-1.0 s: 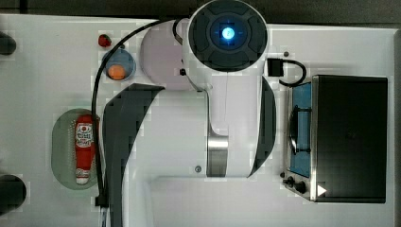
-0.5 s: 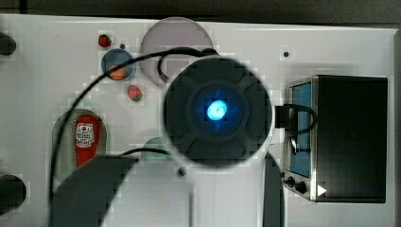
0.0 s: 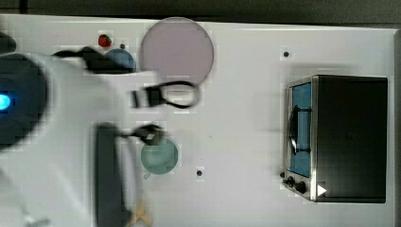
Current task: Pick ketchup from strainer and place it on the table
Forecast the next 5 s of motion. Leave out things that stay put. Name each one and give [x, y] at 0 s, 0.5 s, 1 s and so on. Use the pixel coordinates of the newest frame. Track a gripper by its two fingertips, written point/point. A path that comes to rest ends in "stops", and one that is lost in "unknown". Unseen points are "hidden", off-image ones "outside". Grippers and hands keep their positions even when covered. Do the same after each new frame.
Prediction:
red ketchup bottle: hidden [86, 147] [86, 147] [86, 147] [86, 147] [86, 147] [87, 146] [76, 152] [68, 130] hidden hidden
gripper: [152, 128]/[113, 106] [85, 146]/[47, 138] [66, 151]/[30, 149] [91, 156]/[61, 154] [96, 151]/[68, 151] [97, 144]/[71, 142] [92, 142]/[74, 140] [82, 150]/[62, 146] [76, 127]/[52, 122] [171, 88]/[147, 80] [263, 101]/[242, 90]

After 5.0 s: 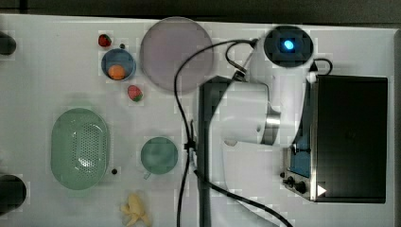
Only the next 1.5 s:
gripper: [265, 102]/[245, 91] [247, 118]/[228, 109] [219, 128]/[201, 122] [226, 130]/[202, 121]

